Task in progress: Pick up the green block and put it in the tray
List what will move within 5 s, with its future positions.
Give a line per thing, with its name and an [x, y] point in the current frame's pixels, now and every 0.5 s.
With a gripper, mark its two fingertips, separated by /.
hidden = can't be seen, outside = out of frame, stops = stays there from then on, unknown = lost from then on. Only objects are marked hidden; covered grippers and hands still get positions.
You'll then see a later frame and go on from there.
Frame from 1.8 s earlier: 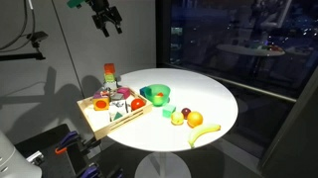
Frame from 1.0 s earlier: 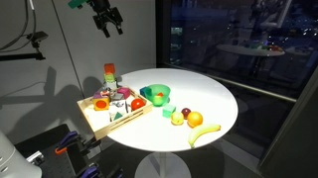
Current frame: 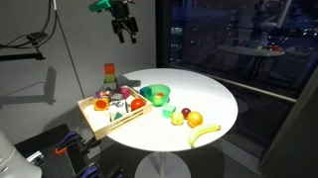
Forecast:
gripper: [134, 43]/[123, 43] [146, 52]/[137, 50] [157, 63]/[149, 60] [165, 74]/[157, 70] [166, 76]/[157, 72] [166, 79]/[158, 75] [169, 89]/[164, 84] [172, 94]/[170, 88] [174, 101]/[174, 94] [173, 106]/[173, 99] [170, 109]/[172, 101]

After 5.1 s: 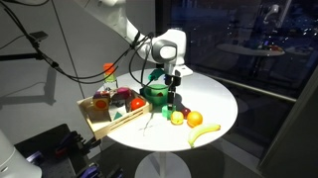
green block: [169, 111] [169, 111] [168, 113] [169, 112] [167, 106] [164, 97] [157, 89] [148, 89] [140, 89] [133, 93] [127, 98]
yellow lemon: [177, 118] [177, 118] [177, 118] [179, 118] [177, 116] [173, 113] [171, 112] [172, 117] [174, 120] [172, 117] [173, 116]
gripper: [170, 109]/[172, 102] [168, 112]/[170, 104] [167, 113]/[170, 106] [169, 113]/[170, 108] [171, 105]/[172, 101] [167, 96]/[168, 91] [157, 89]/[158, 84] [149, 87]/[148, 83] [141, 88]/[138, 86] [135, 92]/[132, 90] [136, 90]/[130, 87]

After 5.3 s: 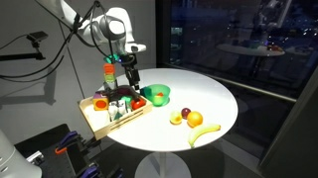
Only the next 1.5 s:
gripper: [137, 90]/[132, 86] [141, 88]/[134, 83] [140, 84]/[133, 80] [136, 74]/[127, 71]

